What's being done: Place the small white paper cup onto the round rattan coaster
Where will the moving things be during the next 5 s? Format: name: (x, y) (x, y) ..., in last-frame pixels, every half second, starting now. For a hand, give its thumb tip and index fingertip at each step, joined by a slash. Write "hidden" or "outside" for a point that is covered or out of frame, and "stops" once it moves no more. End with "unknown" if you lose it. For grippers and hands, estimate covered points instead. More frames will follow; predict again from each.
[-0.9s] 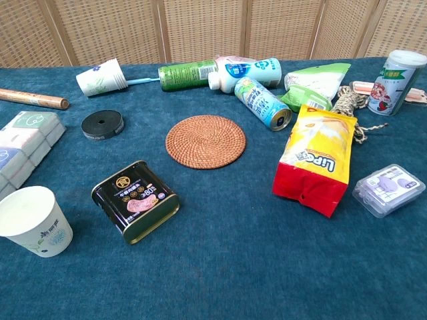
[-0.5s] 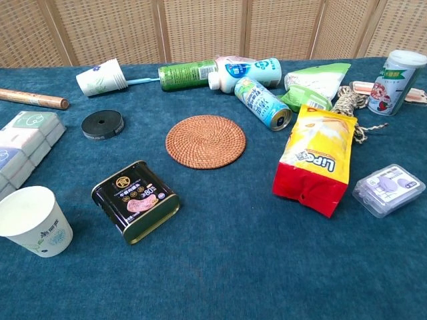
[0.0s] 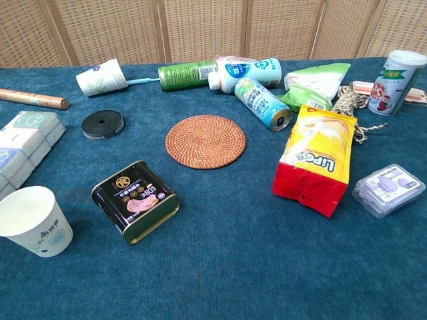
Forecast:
small white paper cup: (35, 221) (35, 221) (35, 221) (35, 221) (32, 212) (29, 142) (80, 106) (142, 103) (185, 109) (199, 112) (204, 113)
five-fingered robot hand: outside outside (2, 232)/(38, 181) (12, 232)/(48, 186) (14, 220)/(50, 180) (7, 141)/(39, 109) (67, 103)/(89, 77) (137, 100)/(153, 77) (180, 107)/(195, 82) (185, 117)/(204, 82) (183, 111)/(201, 69)

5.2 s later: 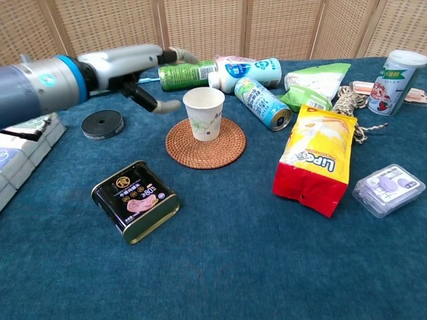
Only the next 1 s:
five-fingered robot hand: (179, 104)/(197, 61) (34, 76)/(53, 13) outside

